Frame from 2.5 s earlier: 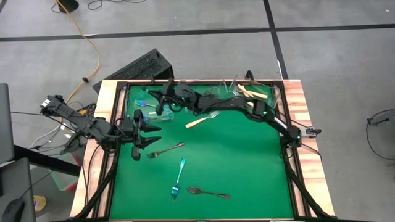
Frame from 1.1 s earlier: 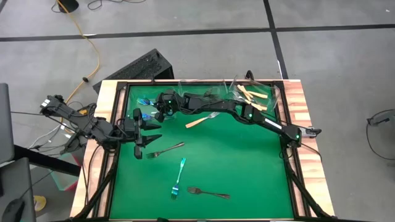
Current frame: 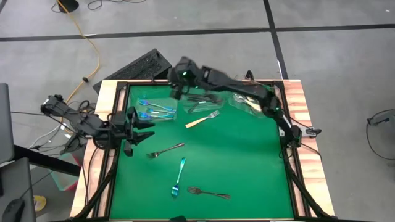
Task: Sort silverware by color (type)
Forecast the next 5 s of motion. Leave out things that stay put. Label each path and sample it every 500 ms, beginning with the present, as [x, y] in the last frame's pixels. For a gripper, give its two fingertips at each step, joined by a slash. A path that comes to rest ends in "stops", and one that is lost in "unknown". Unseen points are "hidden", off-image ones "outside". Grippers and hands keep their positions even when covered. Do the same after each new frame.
wooden-handled fork: [202, 120] [202, 120] [202, 120] [202, 120] [202, 120] [202, 120] [202, 120] hidden hidden hidden [207, 132]
robot's right gripper: [167, 80]/[170, 72] [214, 61]/[217, 53] [244, 68]/[247, 61] [234, 99]/[236, 92] [219, 144]/[219, 137] [202, 136]/[202, 128] [195, 125]/[195, 119] [196, 125]/[196, 121] [195, 135]/[195, 132] [201, 137]/[200, 133] [202, 140]/[199, 132]

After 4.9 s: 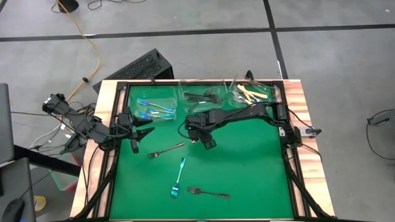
wooden-handled fork: [207, 132] [207, 133] [208, 133] [211, 125] [214, 109] [218, 94] [234, 93] [248, 92] [251, 95] stops
robot's right gripper: [201, 139]/[198, 132] [203, 139]/[200, 133] [202, 137]/[201, 135] [199, 139]/[198, 136] [197, 128]/[196, 125] [209, 97]/[209, 93] [231, 83]/[232, 80] [240, 90]/[241, 87] [243, 92]/[245, 89] stops

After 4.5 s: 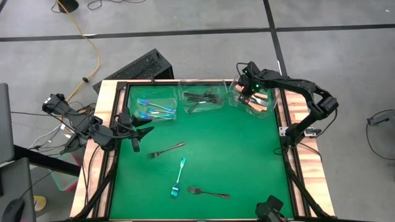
robot's left gripper: [152, 121]/[154, 127] [151, 120]/[153, 125] [151, 120]/[153, 125] [152, 122]/[155, 127] [157, 128]/[159, 134] [163, 140]/[164, 147] [164, 142]/[165, 148] [166, 145]/[166, 150] [165, 146]/[166, 151] [163, 149]/[164, 153] [164, 150]/[164, 150]
robot's right gripper: [242, 93]/[244, 91] [242, 94]/[245, 90] [236, 86]/[240, 81] [217, 95]/[220, 89] [212, 142]/[212, 134] [217, 176]/[217, 169] [217, 188]/[217, 180] [219, 190]/[219, 182] [218, 190]/[219, 183] [217, 189]/[217, 181] [216, 188]/[216, 180]

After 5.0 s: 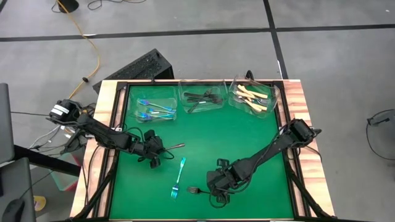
black metal fork: [166, 150] [172, 147] [174, 141] [172, 144] [171, 147] [170, 145] [170, 144] [171, 142] [173, 138] stops
robot's left gripper: [164, 150]/[164, 150] [170, 148]/[170, 148] [175, 142]/[175, 142] [173, 145]/[173, 145] [174, 147]/[174, 147] [172, 146]/[172, 146] [173, 144]/[173, 144] [174, 142]/[174, 142] [175, 137]/[175, 137] stops
robot's right gripper: [216, 188]/[216, 180] [208, 185]/[208, 178] [203, 184]/[204, 176] [199, 185]/[198, 178] [191, 154]/[191, 147] [190, 152]/[190, 141] [186, 148]/[186, 135] [184, 145]/[184, 131] [180, 145]/[180, 132] [174, 143]/[174, 129] [174, 135]/[174, 133]

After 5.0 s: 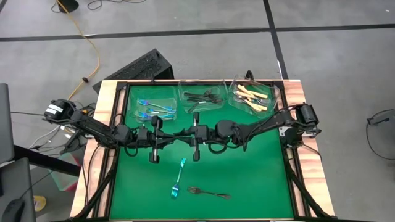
black metal fork: [174, 139] [174, 138] [176, 126] [197, 90] [199, 99] [201, 98] stops
robot's left gripper: [176, 138]/[176, 138] [177, 136]/[177, 137] [177, 127]/[178, 131] [176, 126]/[178, 129] [176, 123]/[178, 127] [177, 122]/[179, 125] [177, 122]/[179, 125] [177, 122]/[179, 125] [177, 122]/[179, 125] [177, 122]/[179, 126] [178, 126]/[180, 129]
robot's right gripper: [174, 135]/[174, 133] [174, 135]/[174, 133] [177, 124]/[177, 122] [193, 91]/[194, 90] [198, 88]/[198, 87] [199, 96]/[199, 95] [199, 95]/[199, 94] [199, 97]/[199, 96] [199, 99]/[200, 96] [195, 98]/[195, 96] [198, 93]/[199, 90]

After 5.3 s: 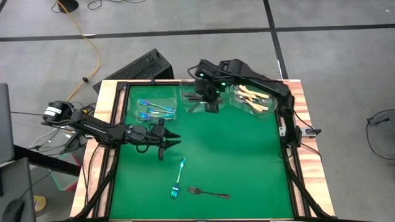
robot's left gripper: [181, 136]/[181, 140] [185, 147]/[184, 153] [170, 162]/[169, 168] [158, 176]/[157, 182] [160, 177]/[158, 183] [171, 163]/[172, 169] [174, 163]/[176, 168] [180, 164]/[180, 169] [172, 152]/[171, 158] [162, 153]/[161, 161] [162, 149]/[162, 156]
robot's right gripper: [202, 101]/[202, 98] [214, 139]/[213, 135] [225, 173]/[224, 168] [227, 183]/[226, 179] [220, 197]/[219, 192] [219, 207]/[217, 194] [222, 203]/[220, 191] [221, 186]/[221, 174] [210, 194]/[210, 183] [214, 201]/[215, 191] [217, 200]/[218, 190]

